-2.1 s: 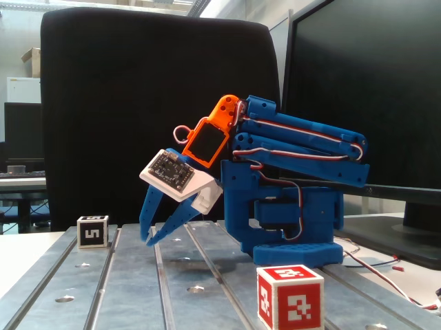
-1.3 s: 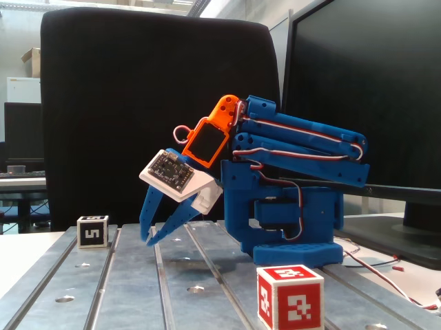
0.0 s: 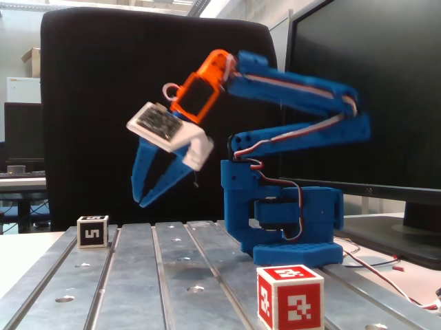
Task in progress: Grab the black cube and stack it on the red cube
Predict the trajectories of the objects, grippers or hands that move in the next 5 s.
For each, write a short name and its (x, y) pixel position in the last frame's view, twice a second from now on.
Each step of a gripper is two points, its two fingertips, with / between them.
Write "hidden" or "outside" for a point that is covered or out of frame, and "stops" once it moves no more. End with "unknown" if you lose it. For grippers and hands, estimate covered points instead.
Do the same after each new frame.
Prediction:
gripper: (137, 205)/(137, 205) (105, 184)/(105, 184) (96, 198)/(96, 198) (99, 193)/(99, 193) (92, 206)/(92, 206) (79, 205)/(79, 205) (84, 207)/(84, 207) (85, 212)/(85, 212) (89, 216)/(90, 213) (89, 217)/(90, 209) (90, 217)/(91, 209)

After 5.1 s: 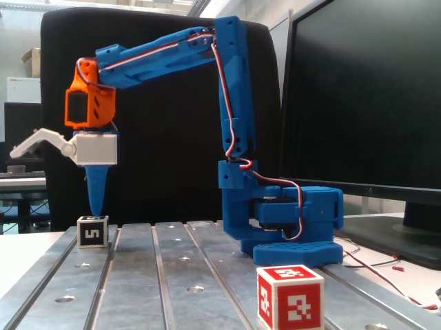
gripper: (91, 219)/(92, 211) (91, 228)/(92, 220) (88, 229)/(89, 220) (91, 236)/(91, 227) (93, 239)/(93, 230) (95, 240)/(95, 231) (98, 249)/(98, 239) (94, 246)/(94, 237) (92, 247)/(92, 238) stops

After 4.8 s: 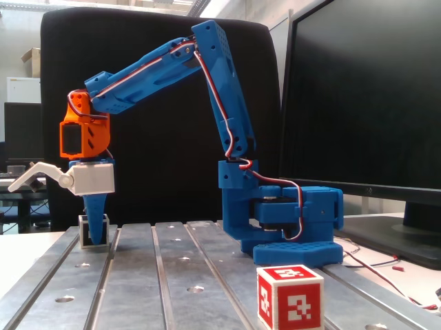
black cube with white markings: (94, 231) (91, 219) (77, 182) (66, 178) (120, 182) (174, 185) (234, 195) (267, 209) (279, 223) (281, 230) (285, 238)
gripper: (92, 248)/(92, 240) (90, 236)/(89, 229) (82, 196)/(83, 193) (56, 205)/(66, 199) (67, 222)/(88, 211) (113, 238)/(133, 221) (167, 229)/(181, 217) (185, 248)/(199, 235) (185, 269)/(199, 253) (189, 276)/(205, 259) (197, 283)/(211, 264)

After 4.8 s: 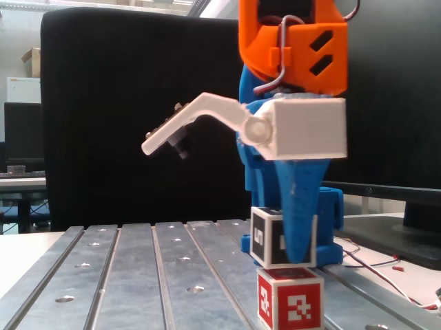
black cube with white markings: (283, 237) (287, 240) (291, 243) (293, 248) stops
gripper: (195, 282)/(210, 263) (191, 287)/(206, 269) (199, 290)/(213, 271) (202, 292)/(215, 272) (198, 295)/(211, 276) (198, 295)/(212, 275) (199, 294)/(216, 270) (199, 290)/(221, 259) (199, 252)/(221, 236) (204, 213)/(225, 210) (189, 196)/(211, 197)

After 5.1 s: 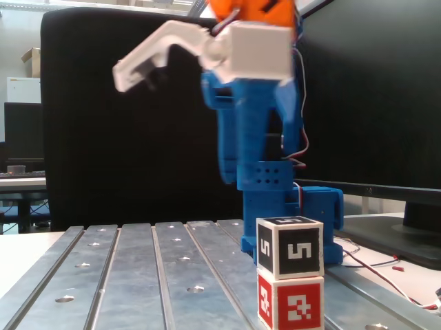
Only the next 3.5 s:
gripper: (180, 198)/(198, 196) (117, 189)/(119, 188) (60, 178)/(60, 177) (47, 172)/(47, 172) (73, 175)/(72, 175) (92, 173)/(92, 173) (100, 184)/(100, 184) (122, 223)/(122, 223)

